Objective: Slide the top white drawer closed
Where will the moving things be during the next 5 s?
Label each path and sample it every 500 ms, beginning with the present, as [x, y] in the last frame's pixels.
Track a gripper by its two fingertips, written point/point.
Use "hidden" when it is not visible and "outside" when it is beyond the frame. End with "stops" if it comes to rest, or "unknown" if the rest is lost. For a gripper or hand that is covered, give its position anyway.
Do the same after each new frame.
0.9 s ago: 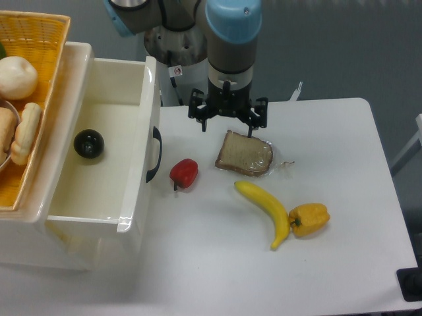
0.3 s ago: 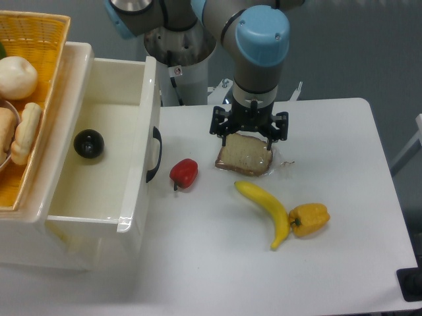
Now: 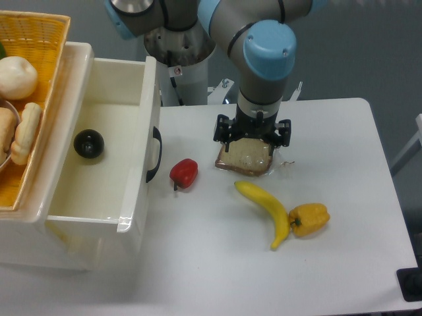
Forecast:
top white drawer with black handle: [104, 149] [104, 149] [104, 149] [102, 149] [94, 149] [76, 149] [57, 149] [51, 149] [48, 149] stops
black ball: [88, 144] [88, 144] [88, 144] [88, 144] [81, 143] [66, 143] hidden hidden hidden hidden hidden
gripper: [269, 151]/[229, 148] [257, 161]/[219, 163] [230, 173]/[193, 173] [214, 178]/[177, 175] [205, 180]/[168, 175] [188, 181]/[151, 174] [169, 181]/[131, 172] [164, 180]/[127, 170] [162, 182]/[125, 172] [161, 181]/[123, 171] [168, 181]/[131, 172]

